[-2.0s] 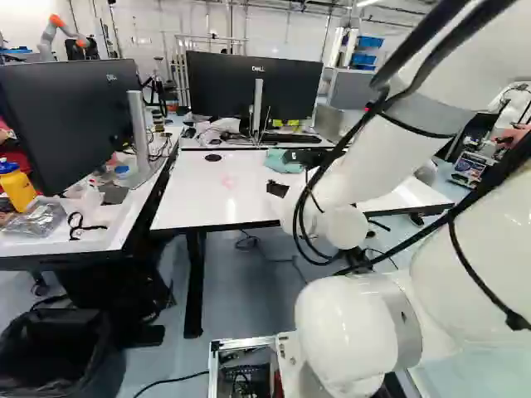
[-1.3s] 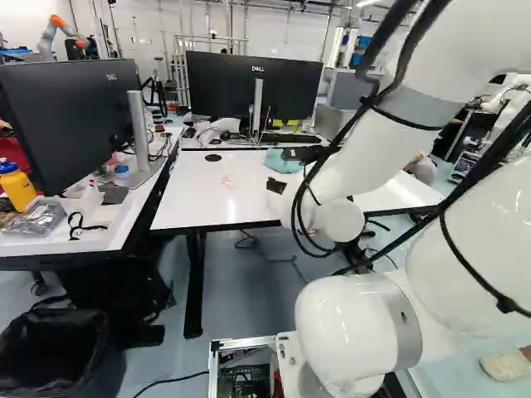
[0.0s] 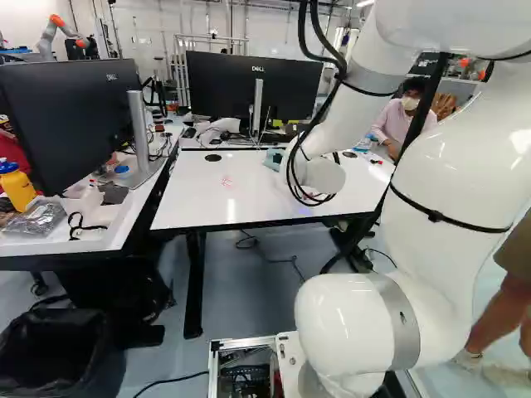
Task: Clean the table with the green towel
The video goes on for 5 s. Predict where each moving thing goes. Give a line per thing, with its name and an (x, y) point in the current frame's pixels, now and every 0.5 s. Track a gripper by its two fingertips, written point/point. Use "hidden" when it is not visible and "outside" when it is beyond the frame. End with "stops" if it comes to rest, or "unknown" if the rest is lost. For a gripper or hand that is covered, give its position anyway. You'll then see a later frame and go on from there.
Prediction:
robot's right gripper: (279, 156)/(311, 158) (281, 146)/(311, 148) (281, 148)/(310, 149) (279, 153)/(307, 154) (277, 158)/(303, 160) (276, 158)/(303, 159) (276, 159)/(303, 161) (276, 159)/(301, 160) (275, 159)/(301, 160) (279, 160)/(297, 161) (285, 161)/(289, 161)

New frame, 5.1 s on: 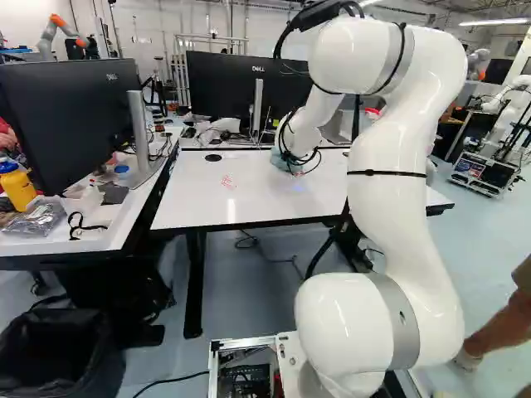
green towel: (286, 159) (280, 152) (273, 147) (264, 148) (255, 152) (249, 158) (243, 161) (241, 163) (239, 167) (237, 172) (238, 173)
robot's right gripper: (285, 160)/(290, 160) (280, 153)/(284, 153) (271, 146)/(275, 146) (261, 147)/(265, 147) (254, 153)/(259, 153) (249, 159)/(254, 159) (243, 161)/(248, 161) (242, 161)/(247, 161) (240, 165)/(245, 165) (239, 172)/(244, 172) (239, 174)/(244, 173)

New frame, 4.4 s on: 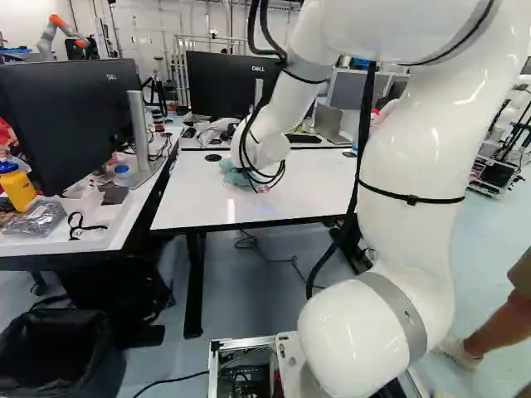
green towel: (237, 172) (238, 173) (239, 174) (236, 174) (231, 173) (224, 173) (219, 178) (222, 183) (234, 183) (238, 179) (229, 175)
robot's right gripper: (239, 171)/(244, 170) (239, 173)/(244, 172) (239, 176)/(245, 175) (240, 177)/(245, 176) (235, 174)/(240, 173) (224, 173)/(229, 173) (219, 179)/(224, 178) (222, 185)/(228, 184) (235, 185)/(240, 184) (238, 179)/(243, 178) (230, 176)/(235, 175)

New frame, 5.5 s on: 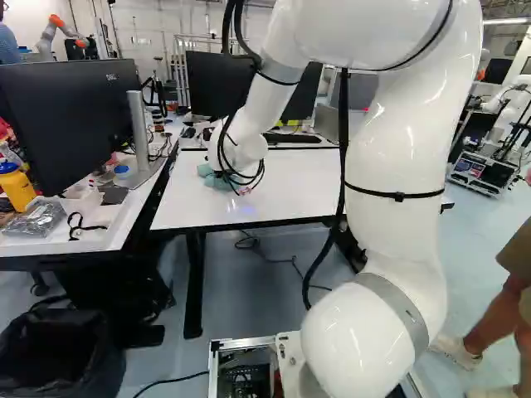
green towel: (218, 177) (218, 181) (225, 185) (236, 184) (244, 180) (245, 179) (246, 177) (247, 179) (250, 185) (252, 191) (253, 193)
robot's right gripper: (218, 177)/(223, 176) (215, 183)/(220, 182) (225, 187)/(230, 186) (238, 185)/(243, 184) (245, 180)/(250, 179) (244, 175)/(249, 175) (245, 172)/(250, 172) (247, 177)/(253, 176) (249, 183)/(255, 182) (252, 189)/(257, 188) (252, 191)/(258, 190)

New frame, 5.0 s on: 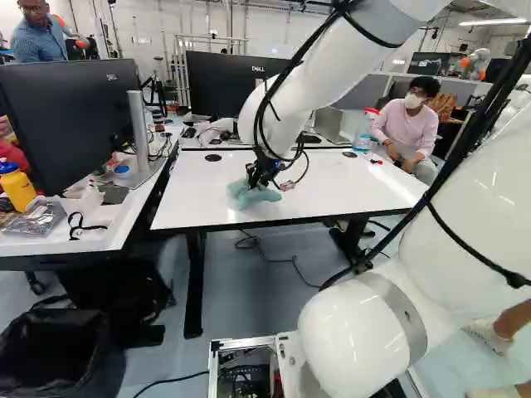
green towel: (253, 193) (262, 183) (271, 172) (281, 159) (291, 146) (300, 142) (307, 139) (314, 137) (320, 134) (319, 140) (319, 147)
robot's right gripper: (252, 191)/(258, 190) (260, 186)/(266, 185) (270, 169)/(275, 169) (279, 155)/(285, 155) (290, 145)/(295, 146) (299, 140)/(304, 140) (305, 137)/(310, 138) (313, 136)/(318, 136) (320, 134)/(325, 135) (318, 138)/(322, 139) (316, 145)/(321, 146)

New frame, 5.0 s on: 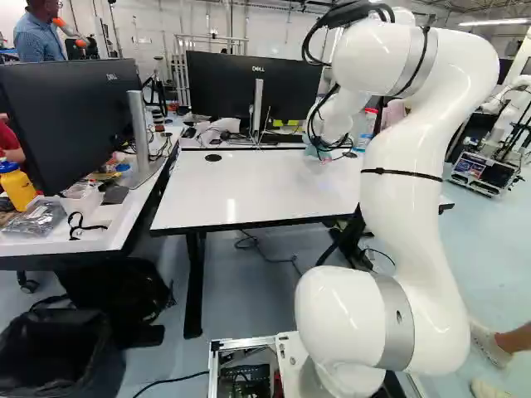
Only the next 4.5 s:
green towel: (319, 147) (318, 154) (317, 157) (316, 158) (317, 158) (319, 157) (321, 156) (325, 157) (331, 159) (337, 161)
robot's right gripper: (316, 145)/(321, 146) (315, 152)/(319, 153) (314, 155)/(318, 156) (314, 158)/(318, 158) (314, 161)/(318, 161) (313, 160)/(317, 161) (317, 158)/(321, 158) (324, 157)/(329, 157) (333, 159)/(337, 159) (335, 163)/(340, 163)

